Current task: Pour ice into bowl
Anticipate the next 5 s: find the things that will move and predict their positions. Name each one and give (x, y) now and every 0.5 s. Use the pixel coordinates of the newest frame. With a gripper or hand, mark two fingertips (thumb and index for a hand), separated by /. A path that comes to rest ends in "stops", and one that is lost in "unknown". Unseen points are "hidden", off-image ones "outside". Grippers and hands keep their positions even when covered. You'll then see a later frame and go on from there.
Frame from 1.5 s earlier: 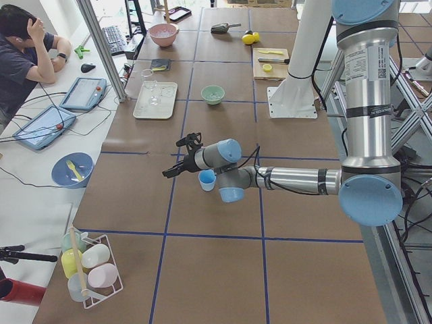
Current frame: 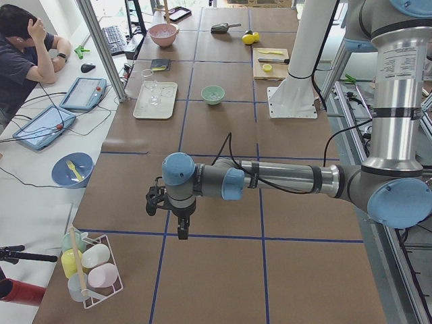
green bowl: (213, 95) (213, 95) (213, 95) (213, 95) (213, 95) (213, 95) (213, 95) (213, 95) (213, 95) (210, 80) (211, 67)
robot's left gripper: (188, 237)/(190, 212) (197, 242)/(200, 217) (194, 239)/(197, 214) stops
robot's right gripper: (210, 7)/(209, 1) (210, 17)/(207, 11) (211, 41)/(208, 36) (212, 64)/(212, 57) (209, 83)/(210, 75) (209, 90)/(210, 82) (211, 90)/(211, 85) (212, 90)/(212, 87) (212, 86)/(212, 85) (211, 73)/(211, 72) (206, 57)/(206, 56)

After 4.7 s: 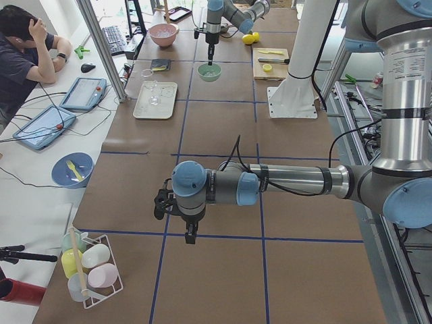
green bowl: (209, 72) (212, 63) (215, 54) (217, 50) stops
hand on the left: (31, 20)/(38, 18) (31, 20)/(38, 18) (31, 20)/(38, 18) (31, 20)/(38, 18) (32, 20)/(38, 18) (32, 20)/(37, 18) (32, 20)/(37, 17) (32, 21)/(37, 17) (37, 31)/(43, 28) (44, 44)/(50, 42) (49, 52)/(55, 51)
robot's right gripper: (209, 66)/(209, 66) (206, 51)/(206, 51) (213, 46)/(213, 46) (217, 47)/(217, 46) (217, 47)/(217, 46) (213, 41)/(213, 37) (211, 26)/(210, 22) (216, 6)/(214, 1) (225, 3)/outside (220, 1)/outside (219, 1)/outside

